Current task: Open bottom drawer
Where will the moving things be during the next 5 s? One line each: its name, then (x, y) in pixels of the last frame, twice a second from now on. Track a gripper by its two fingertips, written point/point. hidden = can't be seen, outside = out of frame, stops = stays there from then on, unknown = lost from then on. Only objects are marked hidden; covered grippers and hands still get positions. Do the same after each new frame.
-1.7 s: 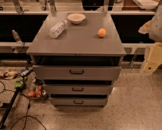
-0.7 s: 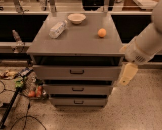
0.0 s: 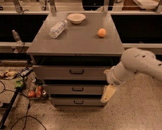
robot gripper: (104, 72)/(102, 102) (101, 80)/(99, 108) (99, 86)/(99, 112) (98, 90)/(99, 115) (98, 95)/(100, 118) (97, 98)/(99, 120) (95, 99)/(98, 120) (95, 98)/(97, 119) (95, 96)/(97, 117) (96, 95)/(97, 115) (95, 95)/(95, 112)

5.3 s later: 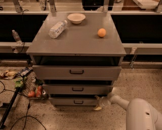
robot gripper: (95, 96)/(94, 109) (95, 97)/(95, 105) (95, 98)/(94, 105) (95, 99)/(94, 107) (95, 100)/(95, 111) (94, 101)/(96, 116) (93, 104)/(94, 115) (95, 105)/(95, 114) (97, 106)/(95, 112) stops

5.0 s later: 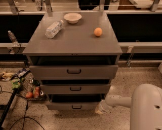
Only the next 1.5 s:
robot gripper: (97, 106)/(95, 112) (97, 103)/(97, 116) (104, 99)/(104, 122) (112, 97)/(110, 122)

